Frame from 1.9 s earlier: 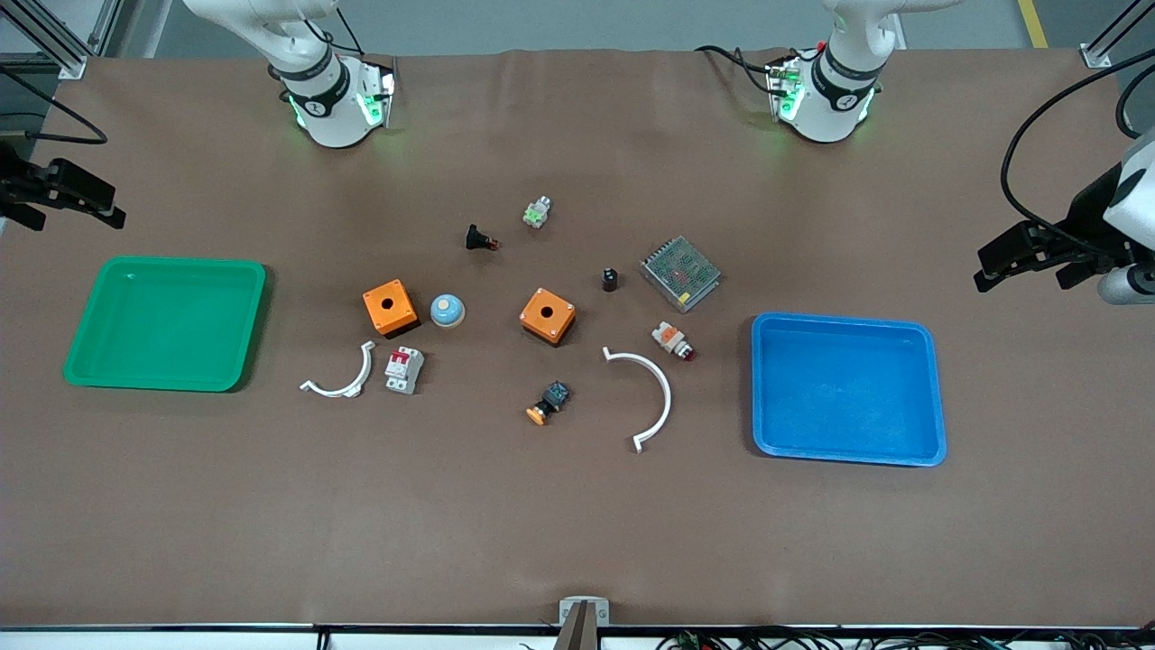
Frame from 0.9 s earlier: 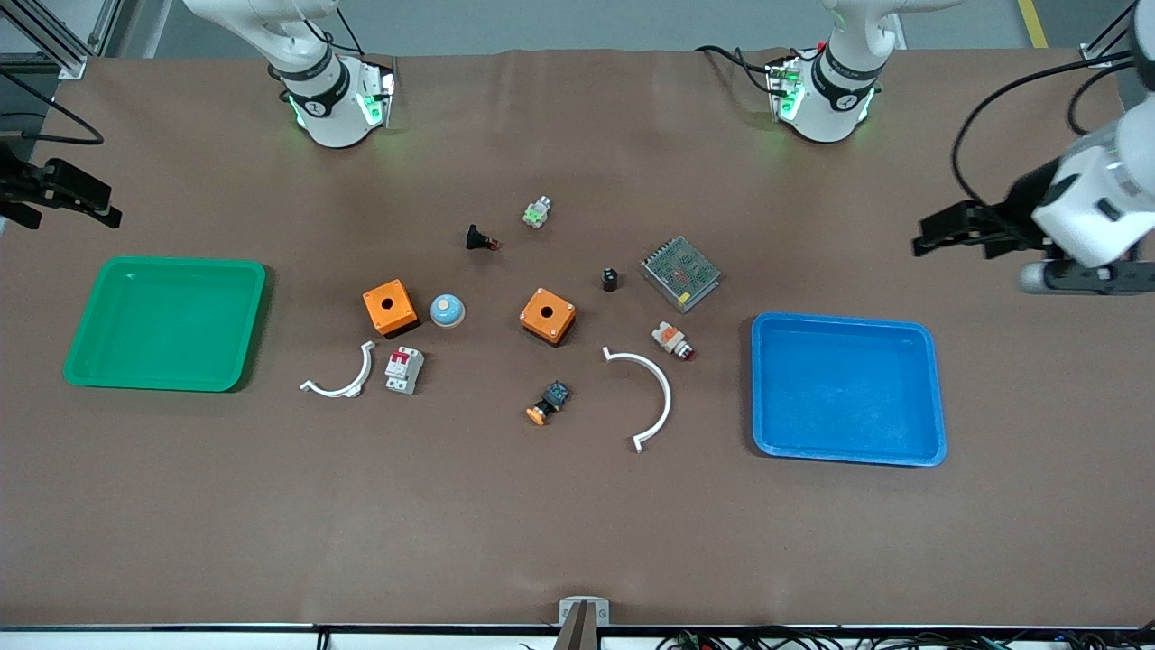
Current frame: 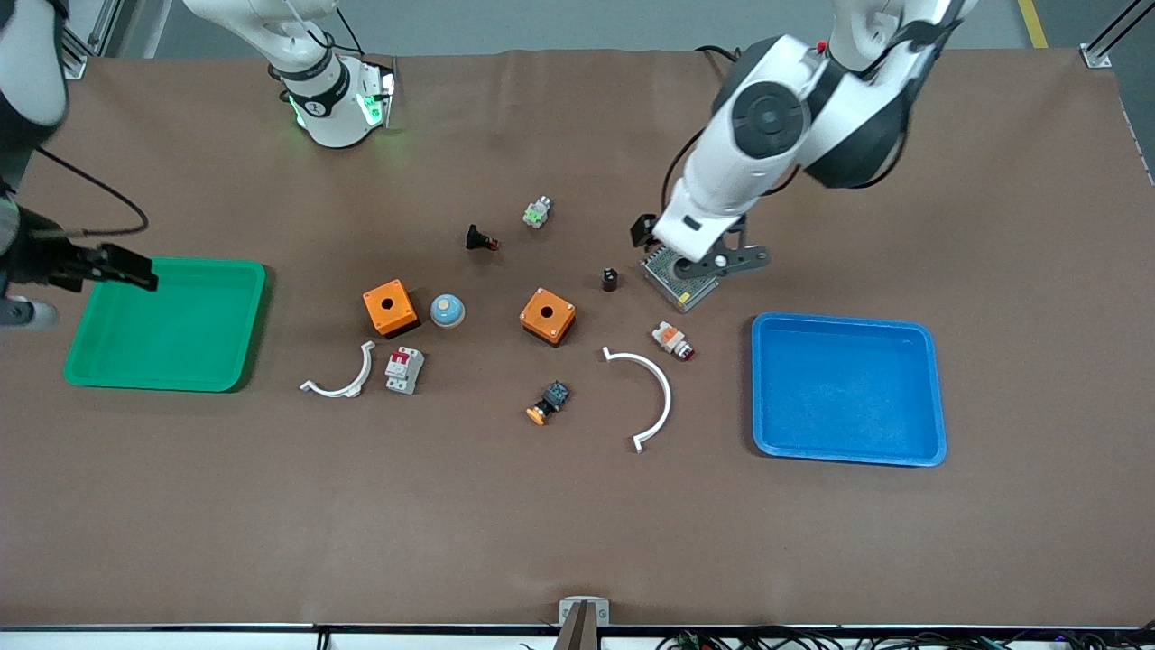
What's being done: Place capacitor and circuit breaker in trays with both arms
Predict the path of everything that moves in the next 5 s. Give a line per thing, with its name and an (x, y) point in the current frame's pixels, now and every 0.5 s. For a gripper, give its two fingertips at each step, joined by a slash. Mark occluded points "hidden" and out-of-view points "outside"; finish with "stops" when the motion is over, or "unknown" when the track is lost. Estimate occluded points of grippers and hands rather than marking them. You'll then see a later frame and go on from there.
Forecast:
white and red circuit breaker: (404, 370) (404, 370) (404, 370) (404, 370) (404, 370) (404, 370) (404, 370) (379, 371) (279, 365) (189, 334) (160, 314)
small black cylindrical capacitor: (610, 280) (610, 280) hidden hidden hidden hidden hidden hidden hidden (841, 341) (845, 365)
robot's left gripper: (648, 246)/(703, 238) (607, 252)/(656, 243) (598, 261)/(644, 251) (594, 274)/(638, 264) (586, 281)/(629, 271) (591, 281)/(624, 274) (599, 282)/(615, 279) (602, 286)/(618, 282) (683, 309)/(702, 304) (818, 345)/(838, 343) (847, 372)/(865, 371)
robot's right gripper: (84, 285)/(153, 284) (190, 332)/(251, 334) (288, 346)/(341, 354) (351, 362)/(398, 372) (369, 368)/(414, 379) (379, 360)/(423, 372) (383, 363)/(418, 372) (382, 367)/(401, 372) (266, 360)/(288, 365) (167, 330)/(188, 331) (143, 309)/(163, 309)

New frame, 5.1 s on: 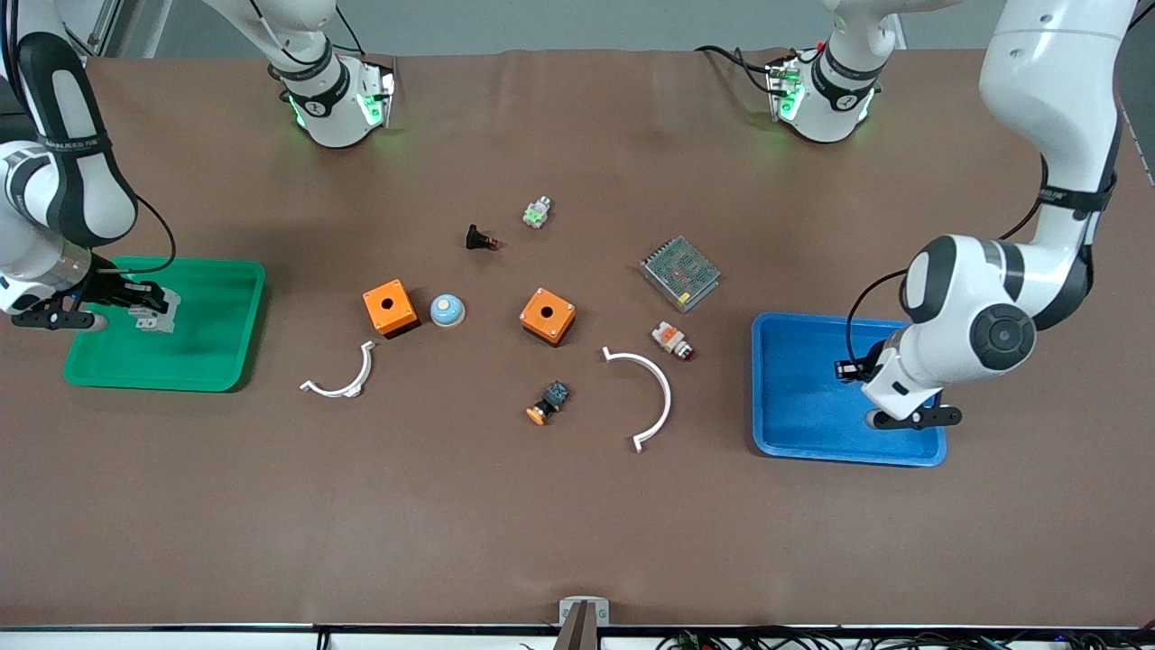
robot's left gripper: (842, 376)/(860, 375) (835, 385)/(852, 384) (833, 385)/(850, 384) (823, 386)/(867, 385) (865, 355)/(922, 351) (905, 298)/(968, 295) (969, 236)/(1043, 234) stops
robot's right gripper: (143, 307)/(163, 308) (152, 310)/(171, 311) (156, 311)/(175, 312) (141, 311)/(182, 312) (137, 317)/(185, 319) (113, 294)/(174, 292) (106, 281)/(173, 279) (103, 287)/(170, 285) (57, 285)/(127, 286) (66, 278)/(137, 278) (46, 223)/(119, 223)

